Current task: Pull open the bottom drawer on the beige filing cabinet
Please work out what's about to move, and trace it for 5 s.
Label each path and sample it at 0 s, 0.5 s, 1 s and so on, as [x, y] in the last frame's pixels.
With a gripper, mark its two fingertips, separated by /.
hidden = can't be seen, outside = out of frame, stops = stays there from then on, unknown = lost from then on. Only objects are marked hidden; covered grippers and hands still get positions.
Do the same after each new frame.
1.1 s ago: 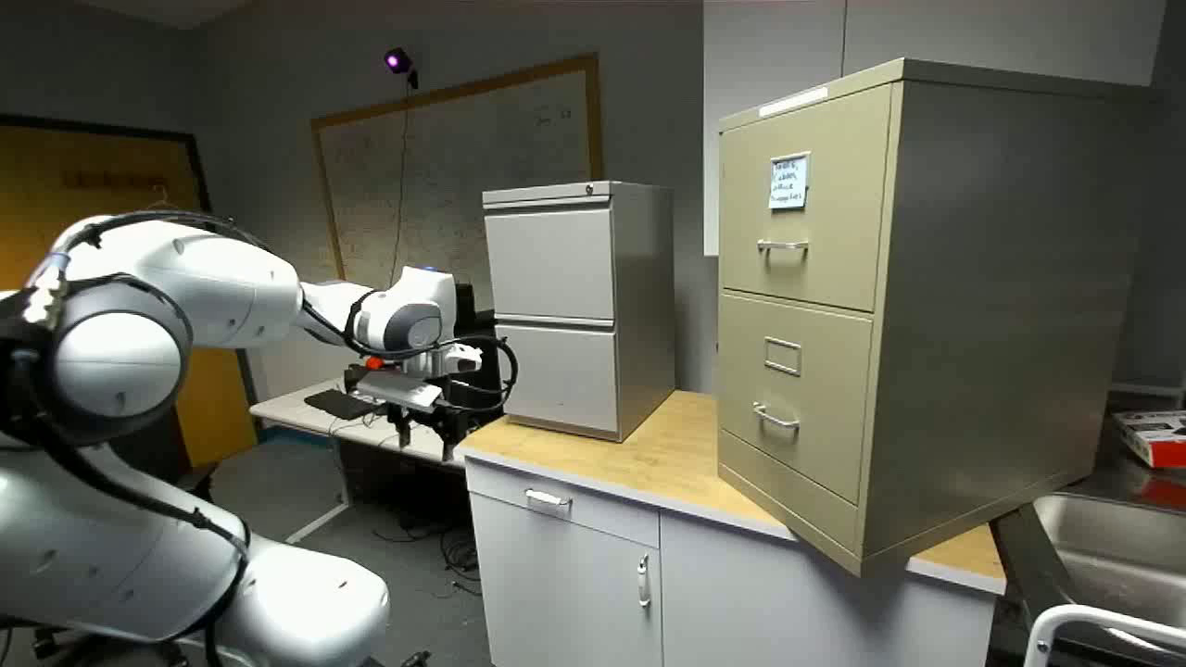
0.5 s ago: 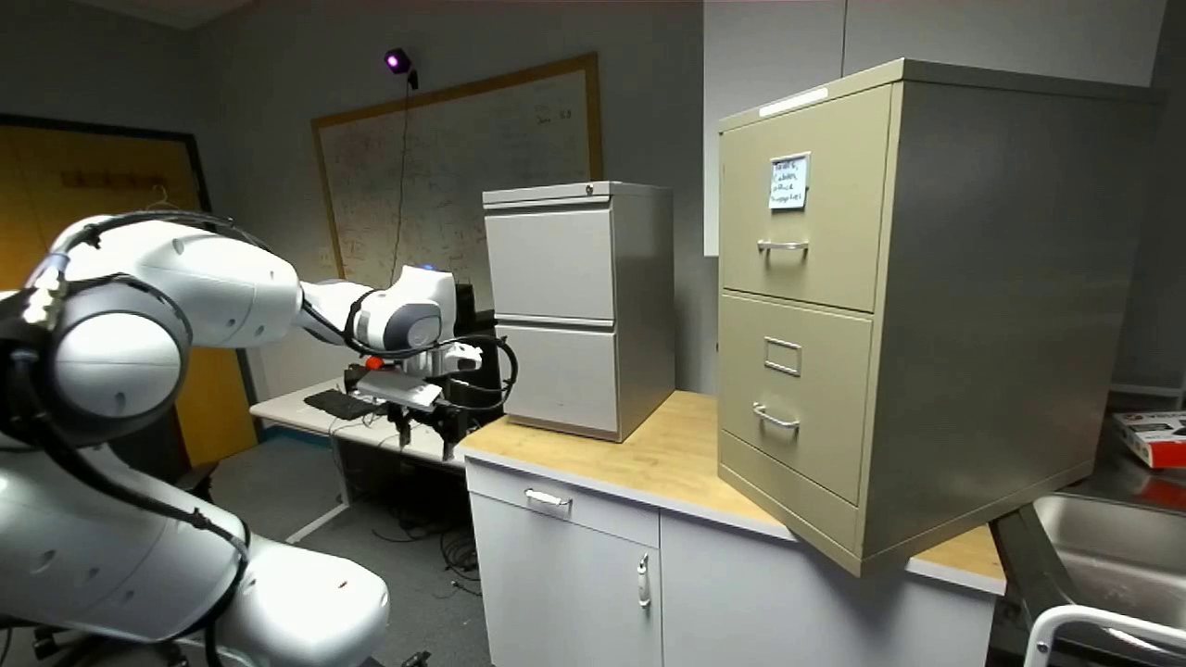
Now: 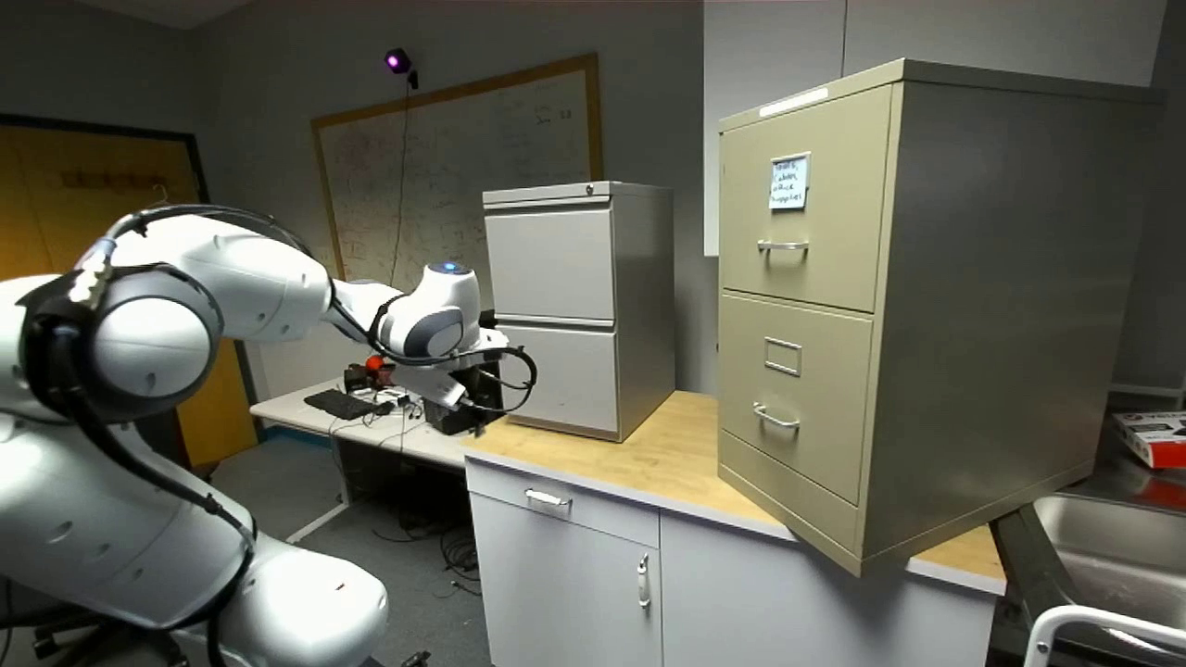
gripper: [480, 430]/[446, 413] [549, 409]/[523, 383] [606, 407]/[587, 372] [655, 426]/[640, 384] [648, 436]/[634, 395] [665, 434]/[651, 393] [723, 428]/[709, 383] [769, 439]/[754, 391] [798, 451]/[782, 402] [799, 451]/[783, 406] [790, 441]/[783, 419]

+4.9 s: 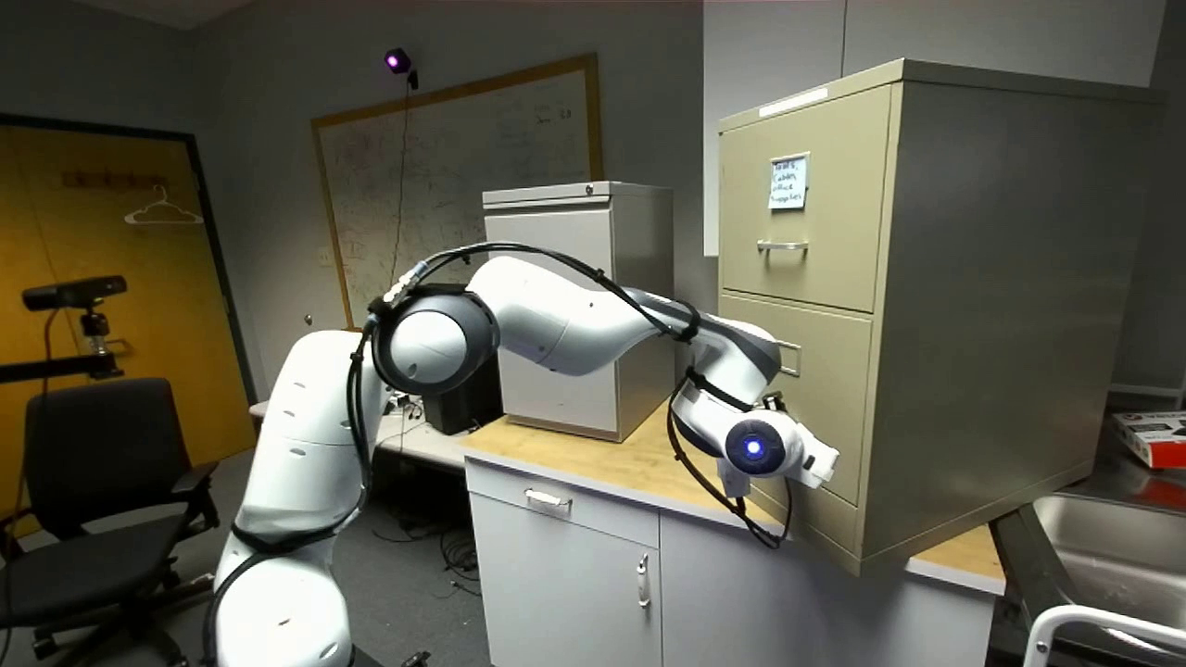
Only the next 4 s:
beige filing cabinet drawer: [791, 387] [791, 387] [788, 389] [775, 398] [758, 407] [742, 416] [733, 421] stops
gripper: [792, 447]/[783, 418] [782, 426]/[781, 423] [773, 427]/[771, 422] [746, 432]/[745, 428] [711, 444]/[710, 439] [676, 455]/[675, 450] [664, 457]/[663, 453] [666, 476]/[661, 450] [655, 457]/[644, 406]

